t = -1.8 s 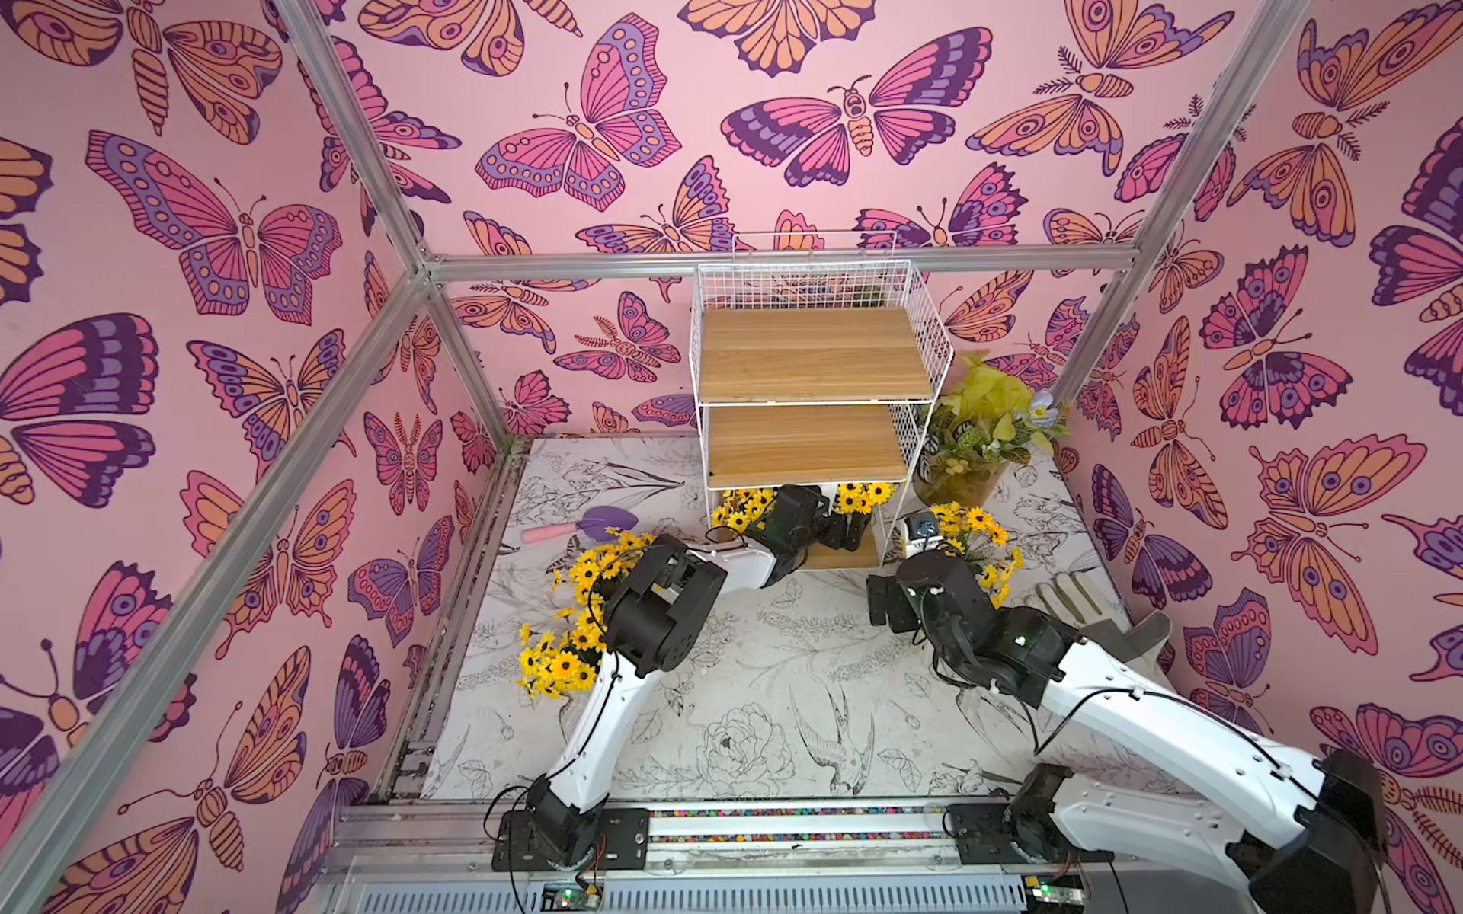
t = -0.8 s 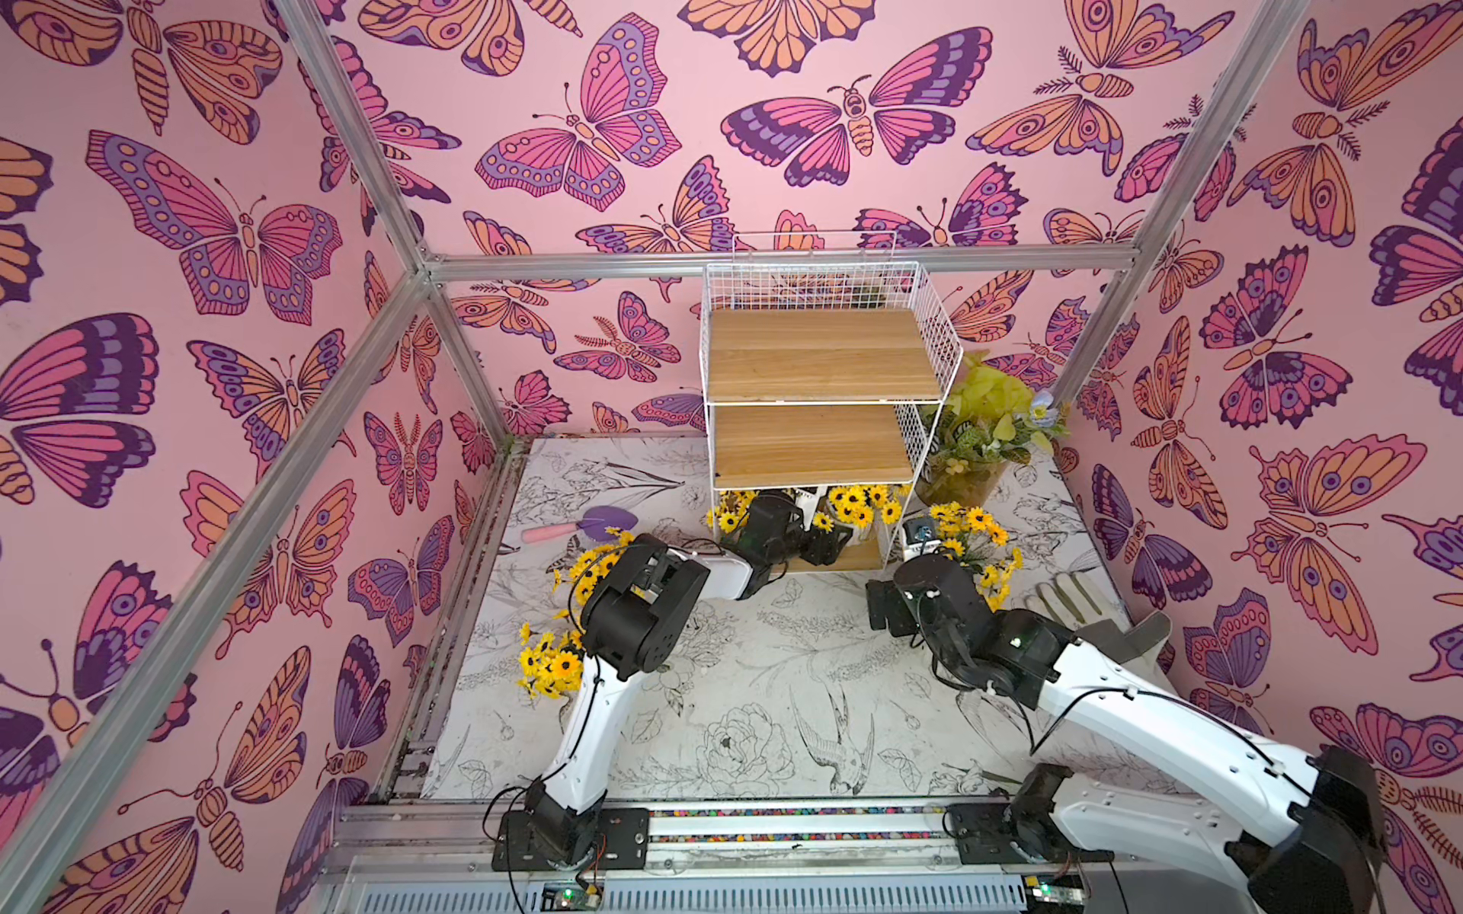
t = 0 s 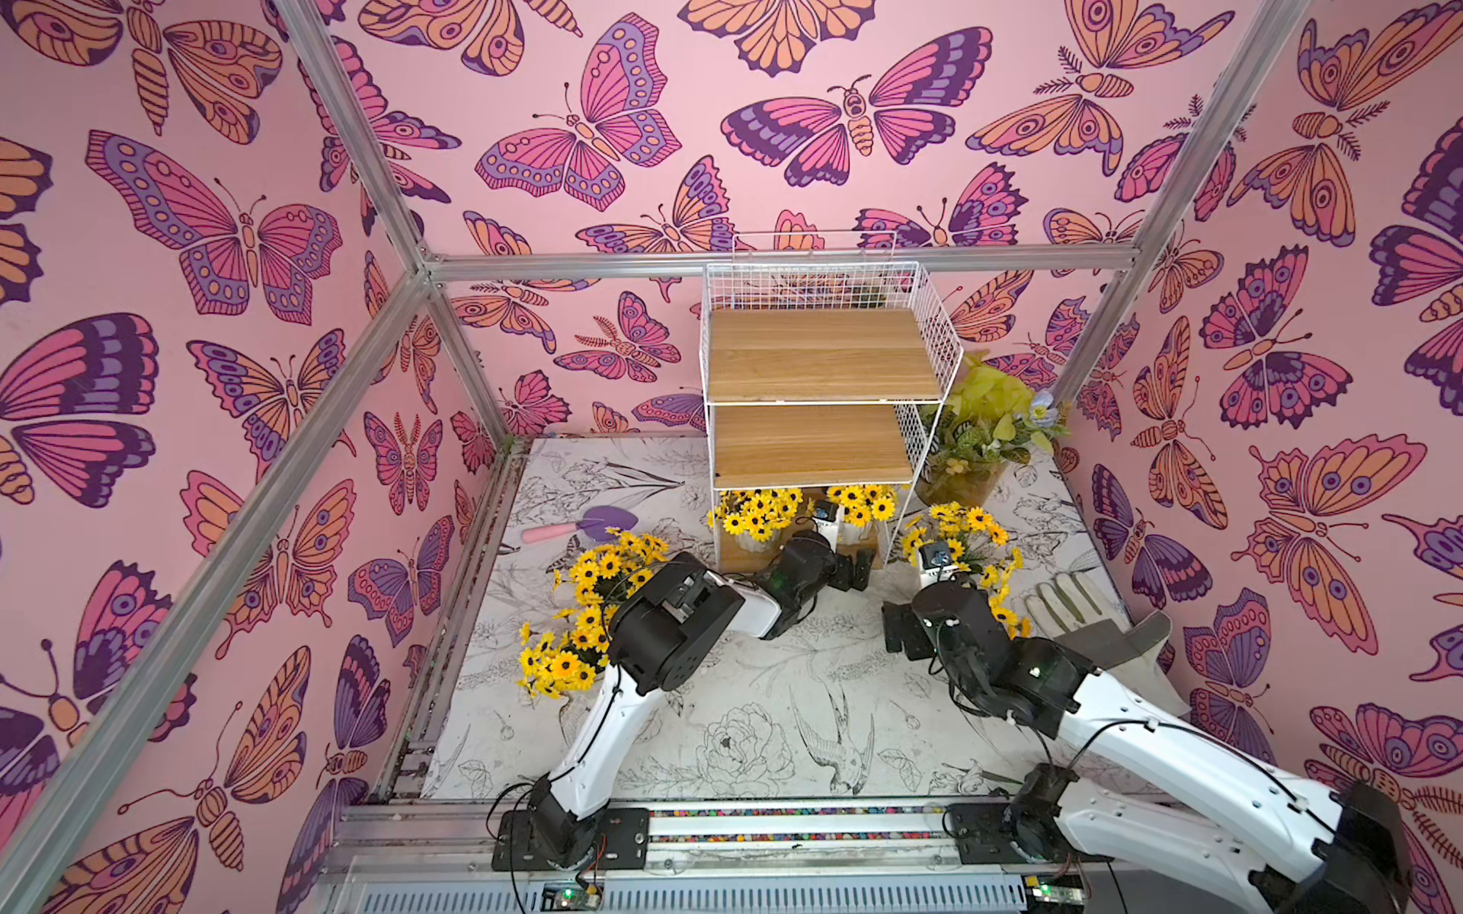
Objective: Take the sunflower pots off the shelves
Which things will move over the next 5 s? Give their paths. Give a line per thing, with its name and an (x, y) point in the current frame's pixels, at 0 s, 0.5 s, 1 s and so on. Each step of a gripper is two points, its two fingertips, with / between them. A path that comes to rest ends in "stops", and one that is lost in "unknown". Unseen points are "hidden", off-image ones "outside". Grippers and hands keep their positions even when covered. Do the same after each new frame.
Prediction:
sunflower pot: (857, 510) (857, 505) (858, 499) (859, 494) (860, 496) (864, 496) (864, 500) (866, 508) (867, 532) (868, 566) (881, 619)
robot's left gripper: (832, 537)/(878, 552) (832, 523)/(878, 530) (831, 513)/(877, 517) (832, 507)/(876, 514) (835, 500)/(877, 518) (840, 491)/(880, 514) (847, 491)/(882, 513) (848, 506)/(882, 529) (848, 536)/(882, 563) (846, 557)/(881, 591) (857, 610)/(892, 652)
robot's right gripper: (886, 606)/(949, 597) (895, 608)/(959, 602) (893, 611)/(957, 604) (890, 613)/(953, 606) (886, 612)/(949, 604) (882, 609)/(945, 601) (879, 605)/(942, 597) (880, 603)/(943, 596) (887, 597)/(952, 591) (906, 587)/(974, 583) (936, 587)/(1007, 585)

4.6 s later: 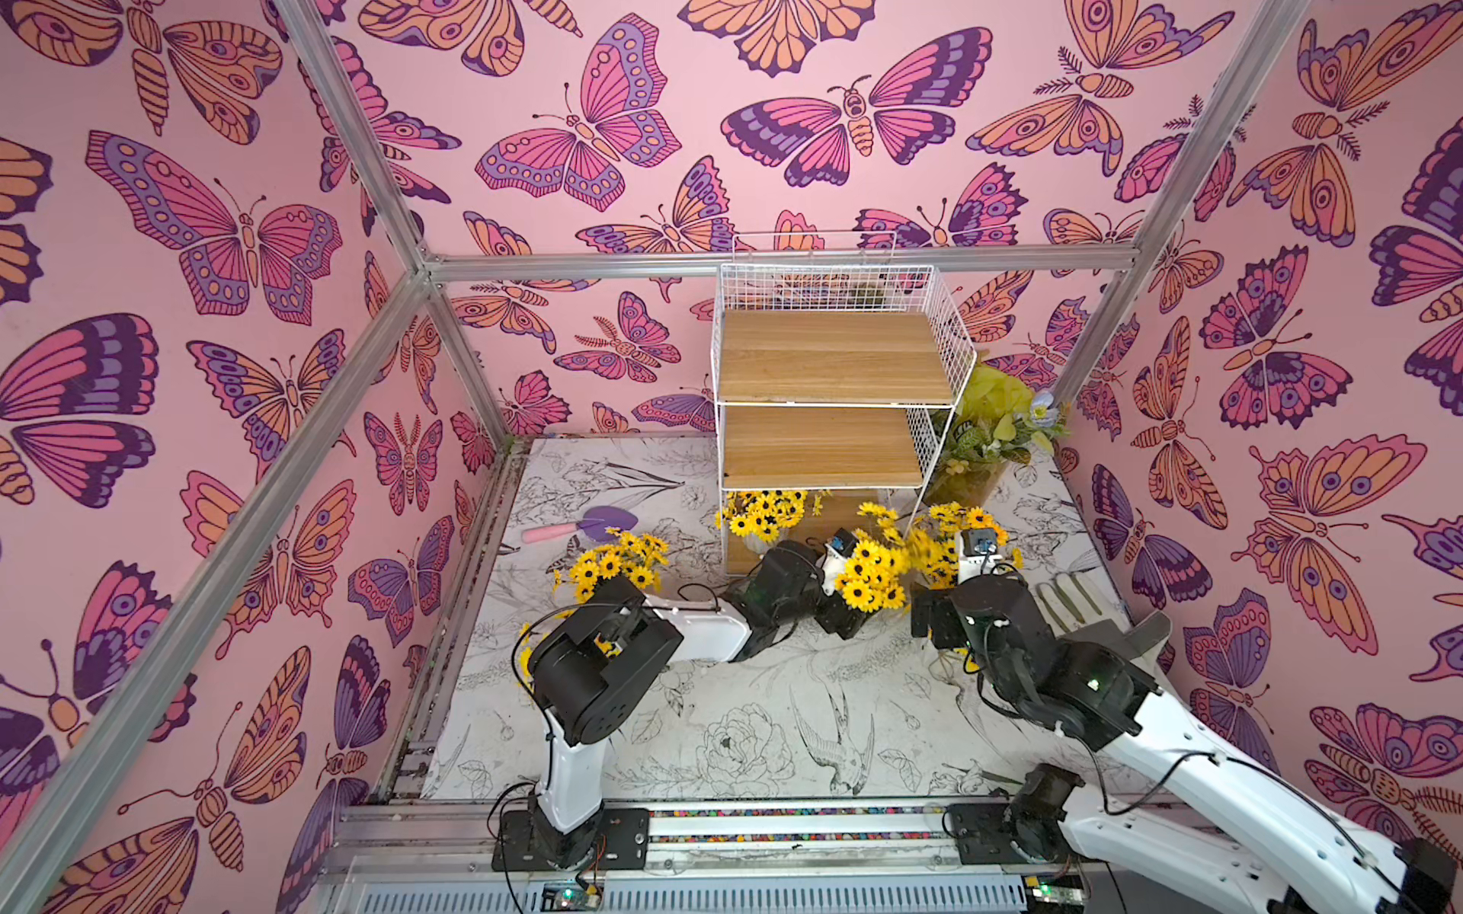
sunflower pot: (869, 574) (885, 631) (892, 652) (896, 658) (891, 657) stops
robot's left gripper: (848, 568)/(883, 604) (860, 616)/(894, 659) (872, 635)/(906, 679) (870, 640)/(907, 688) (848, 642)/(888, 690) (790, 640)/(836, 683) (723, 623)/(778, 659) (695, 634)/(750, 668) (690, 637)/(746, 671) (675, 641)/(731, 673) (677, 649)/(732, 678)
robot's right gripper: (913, 585)/(981, 582) (938, 589)/(1009, 587) (942, 589)/(1013, 587) (937, 584)/(1008, 581) (906, 578)/(974, 571) (844, 572)/(902, 559) (772, 564)/(826, 548) (747, 573)/(799, 561) (728, 552)/(779, 544) (733, 529)/(783, 526) (736, 510)/(786, 512)

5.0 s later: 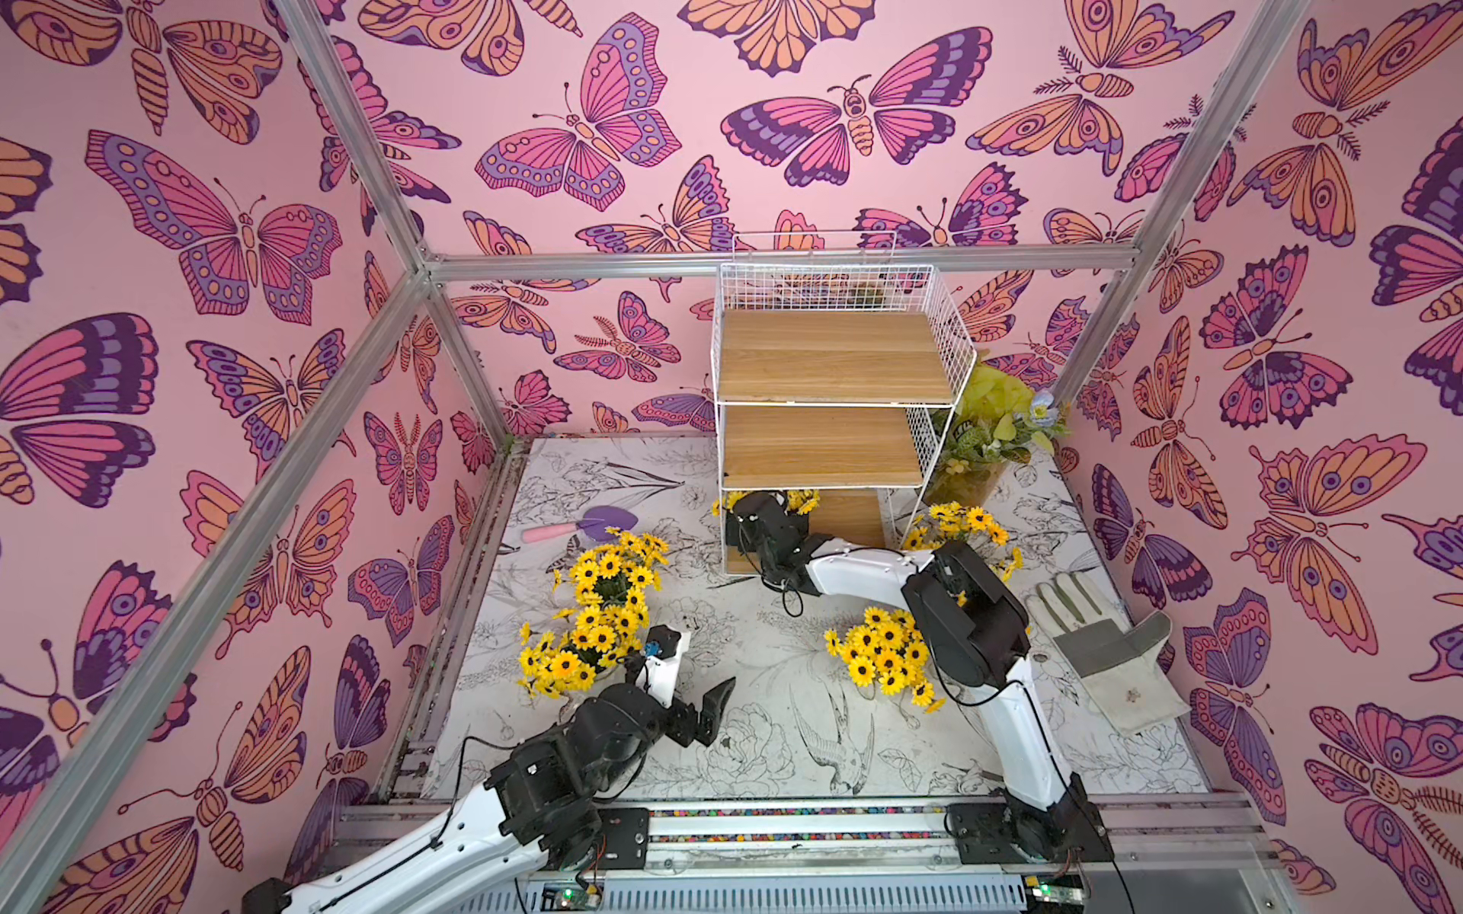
sunflower pot: (764, 505) (764, 505) (766, 509) (771, 516) (768, 535) (752, 564) (735, 590) (717, 612) stops
robot's left gripper: (677, 649)/(732, 678) (682, 646)/(736, 675) (681, 645)/(735, 674) (676, 642)/(731, 669) (669, 633)/(726, 656) (642, 614)/(704, 631) (573, 604)/(644, 600) (524, 609)/(599, 588) (483, 590)/(553, 554) (464, 593)/(523, 552) (450, 606)/(504, 564)
robot's right gripper: (736, 510)/(786, 512) (737, 515)/(786, 516) (737, 514)/(784, 516) (738, 522)/(784, 521) (734, 558)/(781, 549) (720, 594)/(768, 577) (691, 632)/(738, 606) (684, 654)/(728, 623) (676, 651)/(722, 615) (687, 626)/(739, 585) (790, 575)/(853, 537)

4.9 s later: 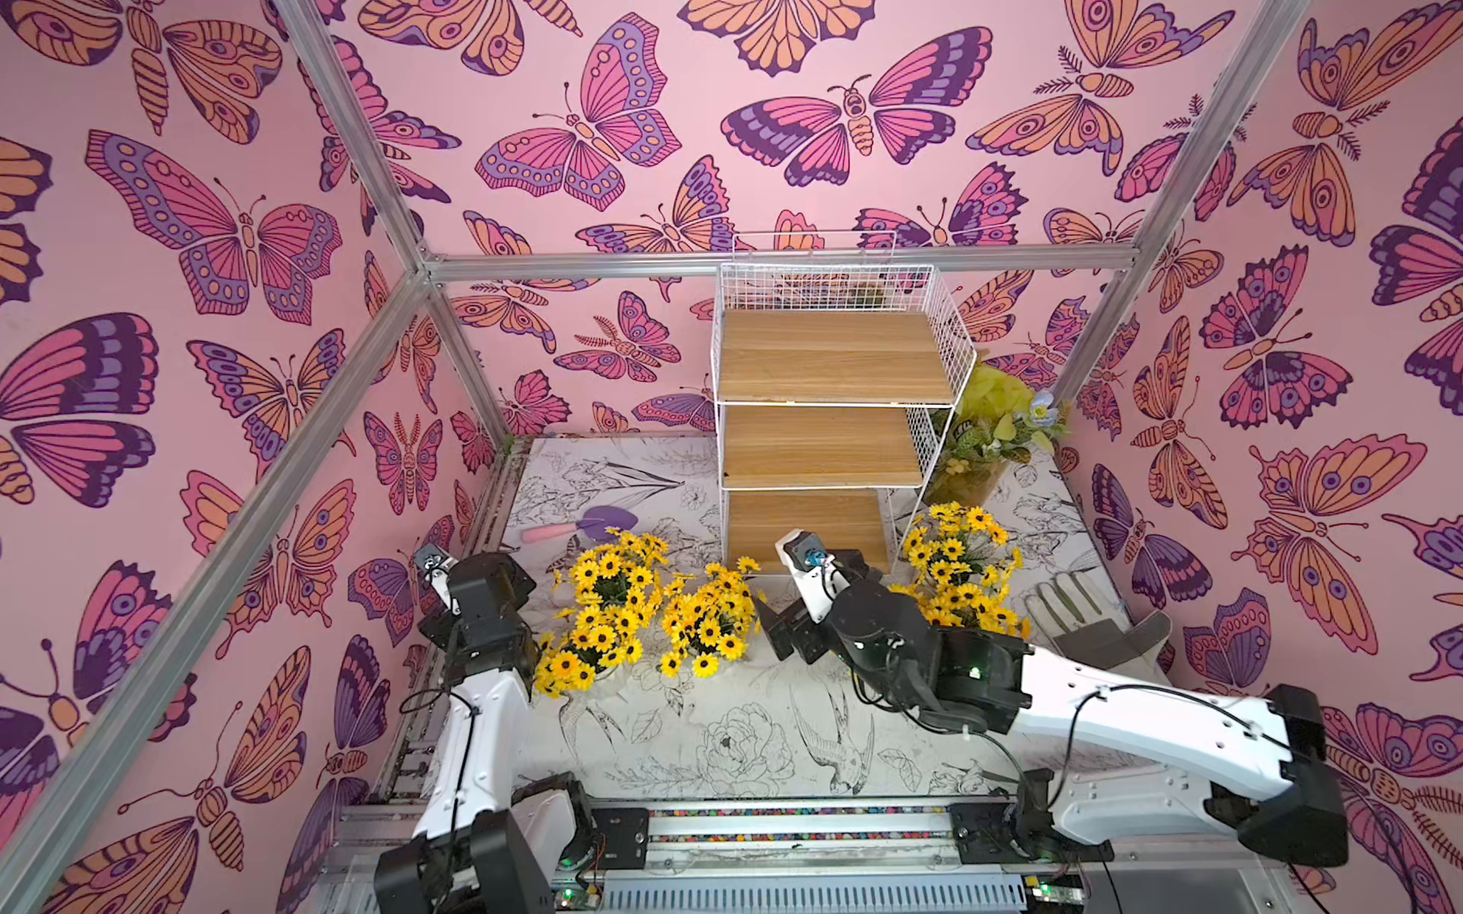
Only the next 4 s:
sunflower pot: (613, 576) (614, 576) (620, 576) (642, 572) (652, 569) stops
sunflower pot: (585, 649) (588, 648) (593, 645) (614, 639) (625, 634) stops
robot's left gripper: (441, 610)/(495, 565) (499, 593)/(554, 566) (525, 575)/(581, 558) (563, 568)/(618, 562) stops
robot's right gripper: (752, 595)/(810, 552) (939, 516)/(1008, 513) (967, 540)/(1032, 547) (975, 548)/(1039, 554) (980, 554)/(1042, 565) (963, 550)/(1021, 556) (954, 544)/(1010, 547) stops

